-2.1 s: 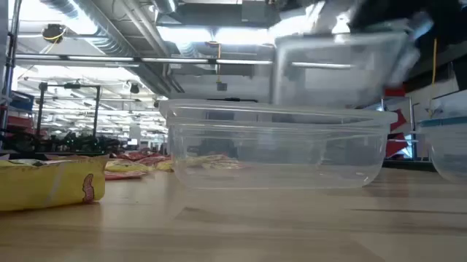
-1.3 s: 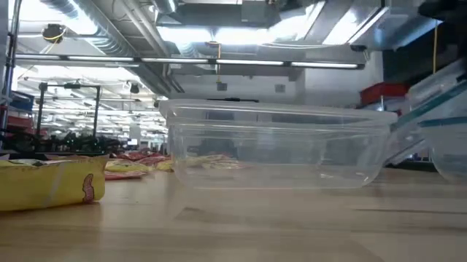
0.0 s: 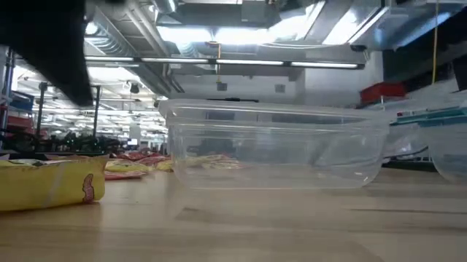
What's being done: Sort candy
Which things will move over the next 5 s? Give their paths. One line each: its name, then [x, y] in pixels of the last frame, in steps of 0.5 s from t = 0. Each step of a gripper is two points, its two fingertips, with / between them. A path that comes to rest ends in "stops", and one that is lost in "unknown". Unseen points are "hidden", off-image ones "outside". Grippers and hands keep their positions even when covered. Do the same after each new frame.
red candy packet: [111, 175] [118, 175] [121, 174] [158, 69] [273, 90] [277, 150] [279, 175] stops
red candy packet: hidden hidden hidden hidden hidden hidden hidden hidden hidden [33, 155] [54, 123]
left gripper: [89, 108]/[82, 103] [98, 178]/[114, 176] [111, 178]/[120, 176] [178, 71]/[176, 67] [276, 70]/[266, 65] [240, 69]/[234, 63] [152, 98]/[152, 92] [28, 149]/[37, 142] [6, 168]/[25, 163] [15, 162]/[25, 159] [37, 122]/[44, 117]

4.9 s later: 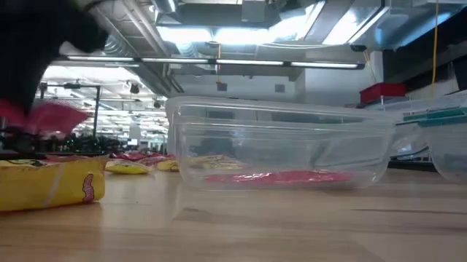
red candy packet: [35, 118] [127, 142] [220, 166] [257, 176] stops
red candy packet: [64, 164] [64, 164] [64, 164] [64, 164] [64, 164] [64, 164] [58, 161] [56, 158] [77, 164] [88, 168] [86, 154]
left gripper: [19, 122]/[26, 118] [111, 120]/[114, 115] [204, 117]/[201, 112] [185, 122]/[187, 116] [93, 130]/[106, 125] [42, 148]/[61, 144] [50, 168]/[65, 166] [62, 157]/[69, 156] [82, 123]/[90, 122] [88, 126]/[97, 126] [81, 159]/[92, 157]

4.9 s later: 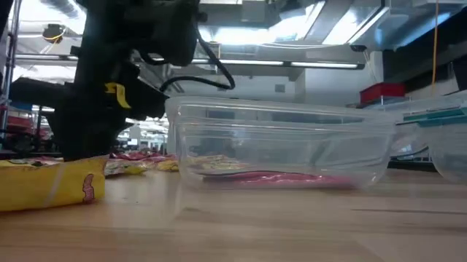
red candy packet: [86, 167] [85, 98] [260, 60] [270, 125] [262, 151] [255, 171] stops
red candy packet: [57, 165] [57, 165] [57, 165] [57, 165] [57, 165] [57, 165] [57, 165] [61, 152] [82, 87] [180, 106] [258, 125]
left gripper: [76, 173]/[88, 172] [102, 103]/[108, 100] [290, 41]/[283, 38] [285, 119]/[277, 115] [174, 112]/[175, 109] [76, 122]/[82, 119] [59, 153]/[84, 151] [64, 156]/[78, 154] [105, 79]/[111, 76] [204, 91]/[203, 87] [282, 107]/[276, 103]

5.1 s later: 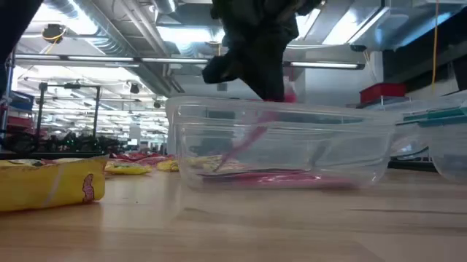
red candy packet: [257, 130] [261, 170] stops
red candy packet: hidden hidden hidden hidden hidden [267, 45] [257, 93] [284, 144] [295, 164] stops
left gripper: [282, 114]/[274, 109] [191, 75]/[196, 71] [55, 103]/[80, 105] [27, 162]/[58, 161] [116, 127]/[135, 124] [234, 68]/[235, 65] [270, 95]/[264, 90] [169, 68]/[170, 64] [73, 102]/[77, 100] [14, 153]/[23, 152] [3, 169]/[14, 169]

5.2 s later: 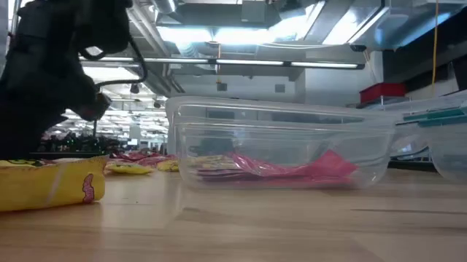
red candy packet: hidden [116, 97] [210, 65] [256, 113] [264, 163] [264, 165] stops
yellow candy packet: [128, 168] [132, 169] [132, 169] [132, 169] [132, 169] [132, 169] [132, 169] [132, 169] [132, 169] [132, 169] [140, 168]
left gripper: [4, 172]/[16, 170] [100, 102]/[100, 99] [213, 65]/[208, 61] [231, 81]/[229, 77] [108, 107]/[110, 104] [0, 145]/[0, 143] [3, 166]/[4, 165] [41, 140]/[48, 139] [125, 78]/[131, 76] [36, 170]/[46, 168] [73, 132]/[79, 130]

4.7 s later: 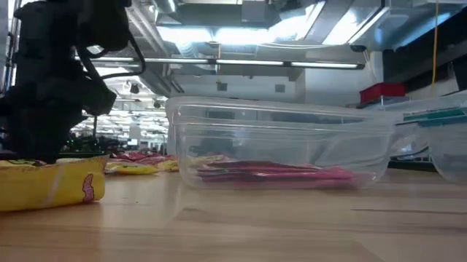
red candy packet: hidden [79, 100] [245, 31] [272, 124] [283, 162] stops
red candy packet: hidden hidden hidden hidden hidden hidden hidden [53, 146] [127, 99] [210, 68] [268, 95]
yellow candy packet: [132, 169] [145, 168] stops
left gripper: [41, 175]/[48, 173] [95, 104]/[99, 101] [261, 26]/[255, 23] [201, 79]/[203, 76] [121, 122]/[128, 121] [81, 143]/[89, 143] [77, 154]/[84, 153] [87, 149]/[92, 148] [152, 80]/[151, 77] [227, 33]/[222, 30] [272, 55]/[275, 49]

